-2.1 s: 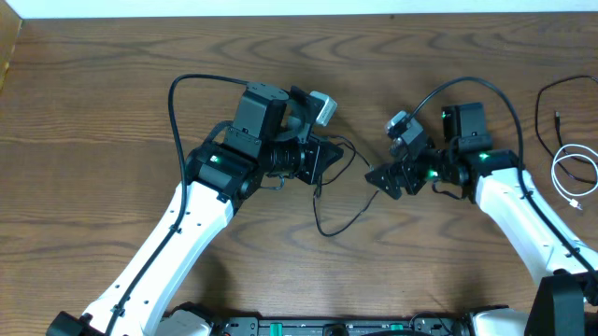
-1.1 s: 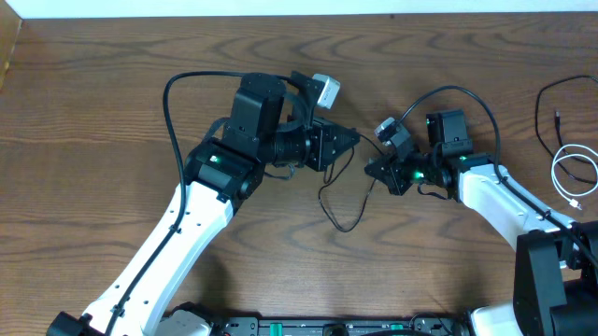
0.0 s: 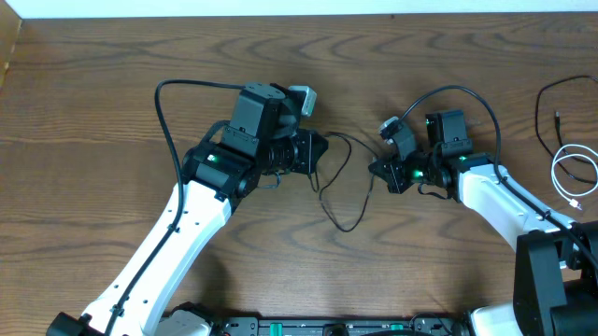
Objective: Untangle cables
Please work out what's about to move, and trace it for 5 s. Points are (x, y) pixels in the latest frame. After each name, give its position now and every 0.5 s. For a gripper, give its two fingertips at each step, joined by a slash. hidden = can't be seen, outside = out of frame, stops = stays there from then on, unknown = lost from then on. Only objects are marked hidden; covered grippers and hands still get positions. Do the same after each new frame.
thin black USB cable: (346, 177) (434, 152) (533, 124) (567, 118) (571, 127) (575, 131) stops
robot's left gripper: (321, 142)/(327, 143) (297, 157)/(313, 159) (296, 156)/(312, 158) (296, 156)/(312, 158) (296, 156)/(312, 158) (295, 156)/(312, 158) (282, 154)/(301, 156) (233, 166)/(255, 162) (217, 204)/(245, 199) (212, 209)/(240, 205) (188, 224)/(235, 220)
robot's right gripper: (370, 168)/(370, 168) (463, 96)/(463, 96) outside outside outside (587, 117)/outside (466, 111)/(484, 118) (392, 154)/(422, 151) (396, 186)/(427, 185) (412, 171)/(446, 169) (423, 189)/(473, 186)

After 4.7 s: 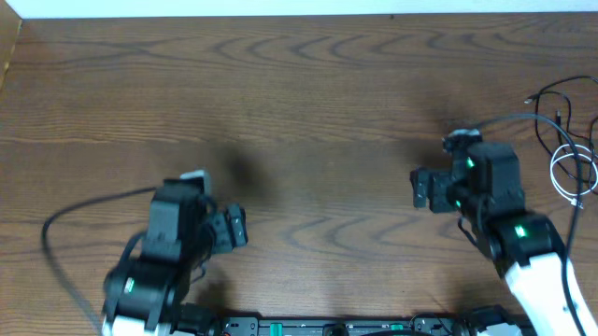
robot's left gripper: (198, 219)/(242, 213) (188, 224)/(235, 220) (188, 224)/(235, 220) (188, 224)/(235, 220) (188, 224)/(235, 220) (188, 224)/(235, 220) (188, 224)/(235, 220) (188, 224)/(235, 220) (188, 224)/(235, 220) (186, 224)/(234, 220) (191, 199)/(235, 197)
robot's right gripper: (413, 175)/(461, 171) (423, 196)/(473, 192) (423, 199)/(473, 196) (427, 205)/(477, 202) (434, 192)/(485, 188) (445, 182)/(497, 180) (436, 190)/(488, 185) stops

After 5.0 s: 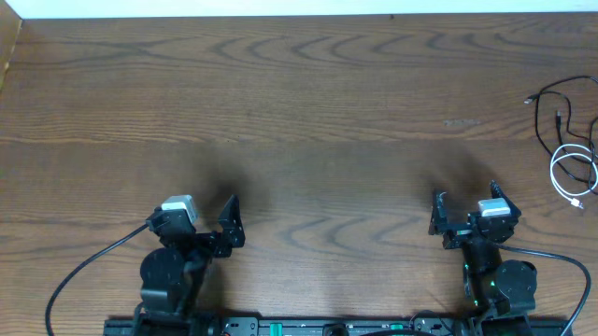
robot's left gripper: (191, 199)/(235, 197) (185, 178)/(234, 184) (191, 186)/(238, 193) (190, 186)/(238, 193) (195, 186)/(243, 195) (194, 186)/(242, 194) (204, 185)/(251, 198) stops

